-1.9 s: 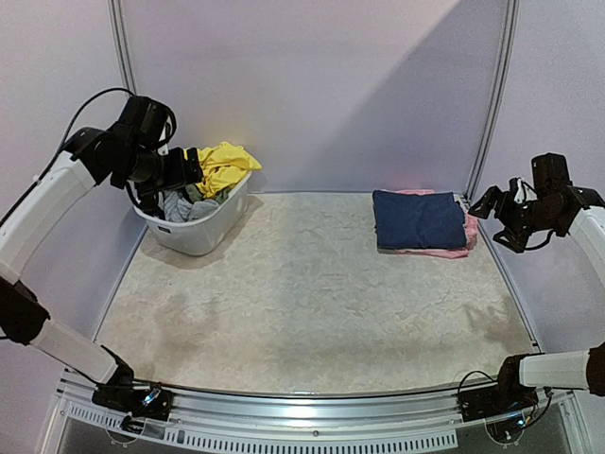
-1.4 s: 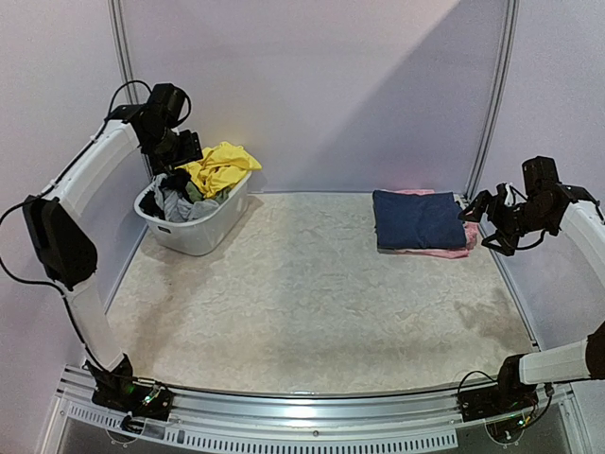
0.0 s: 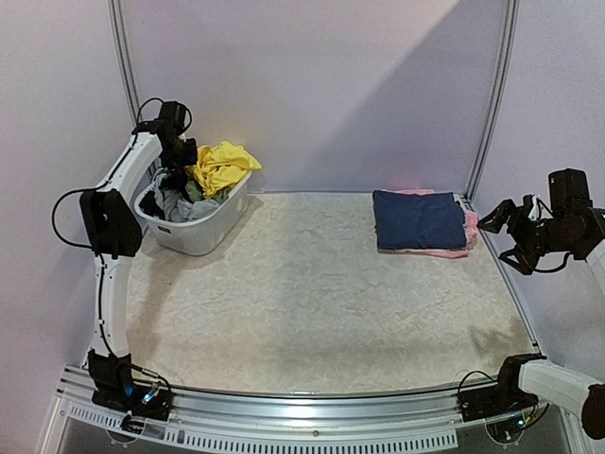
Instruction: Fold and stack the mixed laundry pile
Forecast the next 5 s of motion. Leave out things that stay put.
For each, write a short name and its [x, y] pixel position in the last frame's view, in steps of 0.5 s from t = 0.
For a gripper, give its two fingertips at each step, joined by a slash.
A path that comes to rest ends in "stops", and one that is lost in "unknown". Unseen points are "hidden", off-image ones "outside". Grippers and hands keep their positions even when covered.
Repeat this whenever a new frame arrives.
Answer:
yellow shorts: [217, 167] [216, 157] [218, 148] [249, 156] [297, 225] [307, 284] [310, 309] [310, 311] [310, 311] [311, 311] [324, 309]
robot's left gripper: [180, 164]/[192, 161] [187, 157]/[187, 157] [178, 107]/[179, 106] [216, 79]/[217, 79] [270, 100]/[270, 100] [278, 153]/[283, 152] [295, 228]/[332, 224] [258, 219]/[291, 213] [258, 228]/[288, 224] [254, 222]/[282, 217] [292, 202]/[315, 195]
robot's right gripper: [479, 224]/[501, 255] [481, 223]/[502, 256] [477, 216]/[497, 248] [472, 199]/[490, 228] [469, 196]/[486, 221] [466, 204]/[484, 226] [414, 249]/[440, 261] [363, 333]/[384, 326] [350, 350]/[368, 341] [362, 335]/[363, 335] [423, 297]/[423, 297]

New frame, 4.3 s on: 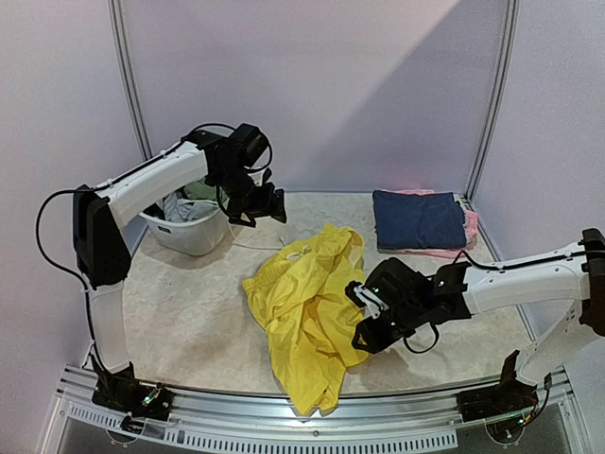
yellow shorts: [310, 311] [313, 310] [337, 307] [345, 306] [346, 306] [347, 306] [348, 306] [350, 304] [350, 280] [342, 200] [337, 209]
robot's left gripper: [255, 225]/[285, 221] [265, 212]/[291, 206] [311, 218]/[331, 210] [322, 227]/[337, 218] [315, 238]/[333, 227] [325, 233]/[335, 226] [333, 225]/[341, 218] [338, 235]/[340, 233] [321, 197]/[321, 197] [247, 117]/[248, 117] [162, 74]/[162, 73]
robot's right gripper: [354, 345]/[364, 339] [387, 319]/[388, 319] [441, 295]/[441, 295] [445, 288]/[445, 288] [446, 286]/[446, 286] [447, 287]/[447, 286] [450, 284]/[450, 284] [453, 279]/[453, 279] [470, 243]/[470, 243] [488, 143]/[489, 143] [526, 84]/[526, 84]

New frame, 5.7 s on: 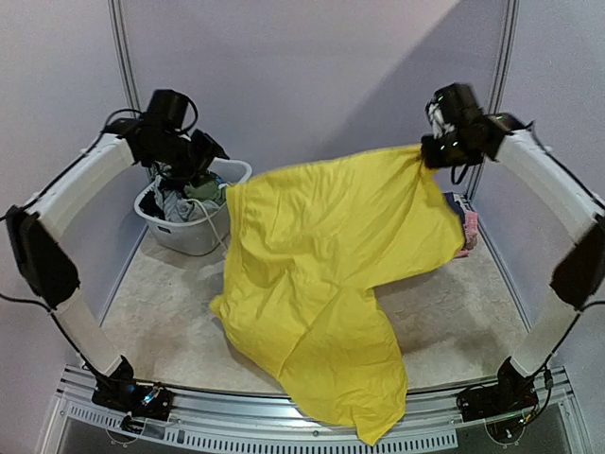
yellow shorts: [329, 273] [321, 315] [321, 315] [321, 315] [321, 315] [321, 315] [321, 315] [321, 315] [324, 309] [318, 307] [302, 309]
robot's left gripper: [214, 175]/[227, 156] [202, 188]/[230, 162] [177, 278]/[209, 271] [177, 313]/[204, 306] [196, 317]/[215, 309] [208, 309]/[214, 305] [210, 305]/[211, 304] [209, 305]/[210, 305] [199, 304]/[200, 304] [177, 317]/[178, 316] [157, 324]/[159, 323]
robot's right gripper: [428, 154]/[439, 153] [410, 190]/[437, 190] [423, 260]/[448, 265] [425, 282]/[449, 291] [412, 306]/[447, 320] [390, 355]/[423, 363] [368, 408]/[395, 410] [358, 428]/[381, 429] [403, 406]/[403, 406] [414, 394]/[414, 394] [414, 358]/[415, 358]

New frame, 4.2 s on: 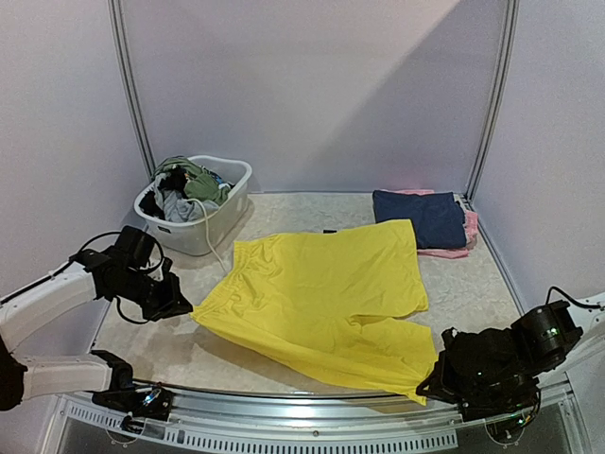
yellow shorts: [327, 305] [310, 309] [302, 306] [303, 295] [303, 285] [304, 278] stops
robot's left gripper: [190, 309]/[191, 308] [162, 315]/[163, 315] [163, 315]/[164, 314] [171, 288]/[172, 287] [177, 267]/[178, 266] [183, 253]/[184, 253] [189, 248]/[190, 247] [194, 242]/[202, 236] [179, 216]/[198, 202] [208, 258]/[219, 255] [231, 272]/[240, 271]
robot's right gripper: [417, 392]/[418, 392] [406, 383]/[406, 383] [419, 337]/[420, 337] [421, 298]/[421, 298] [416, 266]/[416, 266] [406, 247]/[406, 247] [392, 236]/[392, 236] [394, 242]/[394, 242] [384, 222]/[406, 228] [354, 260]/[363, 262] [366, 303]/[374, 305]

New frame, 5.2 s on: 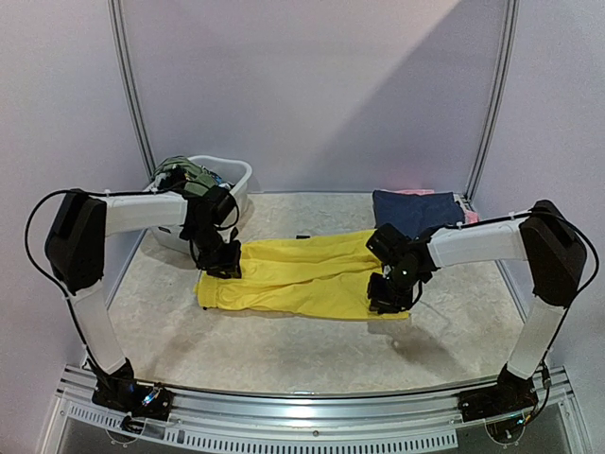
yellow shorts: [305, 275] [305, 298] [302, 307] [302, 307] [302, 307] [300, 305] [298, 303] [296, 302] [296, 302] [298, 304] [323, 326]
robot's left gripper: [231, 278]/[241, 277] [229, 321]/[239, 321] [229, 277]/[247, 280] [267, 267]/[284, 280] [280, 279]/[290, 289] [284, 275]/[284, 275] [267, 262]/[271, 264] [248, 229]/[271, 238] [211, 294]/[229, 302] [207, 305]/[224, 313] [228, 323]/[243, 332]
robot's right gripper: [371, 309]/[378, 311] [407, 327]/[415, 329] [404, 283]/[413, 287] [412, 283]/[430, 291] [440, 297]/[457, 307] [438, 300]/[454, 308] [435, 299]/[451, 308] [391, 274]/[406, 280] [293, 278]/[297, 279] [312, 326]/[314, 326] [341, 368]/[343, 367]

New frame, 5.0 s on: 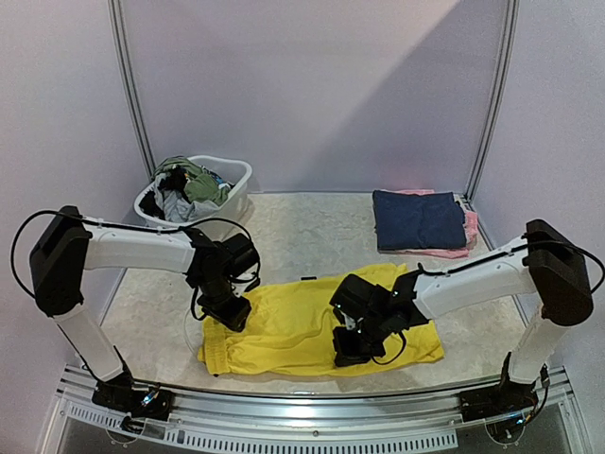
yellow shorts: [322, 325] [328, 339] [328, 339] [328, 337] [329, 329] [333, 319] [333, 319] [333, 319] [337, 318] [343, 317] [347, 315]
robot's left gripper: [227, 321]/[242, 330] [241, 295]/[259, 306] [234, 315]/[250, 324] [224, 333]/[239, 341] [231, 316]/[247, 325] [220, 274]/[250, 286] [186, 311]/[218, 313] [206, 322]/[228, 313] [214, 328]/[232, 319] [230, 322]/[237, 318] [245, 308]/[246, 307]
robot's right gripper: [339, 364]/[340, 364] [344, 327]/[351, 327] [363, 298]/[369, 299] [372, 304]/[377, 304] [375, 295]/[380, 296] [365, 250]/[378, 252] [382, 240]/[403, 246] [415, 258]/[436, 268] [424, 261]/[445, 272] [423, 264]/[441, 274] [418, 267]/[432, 274]

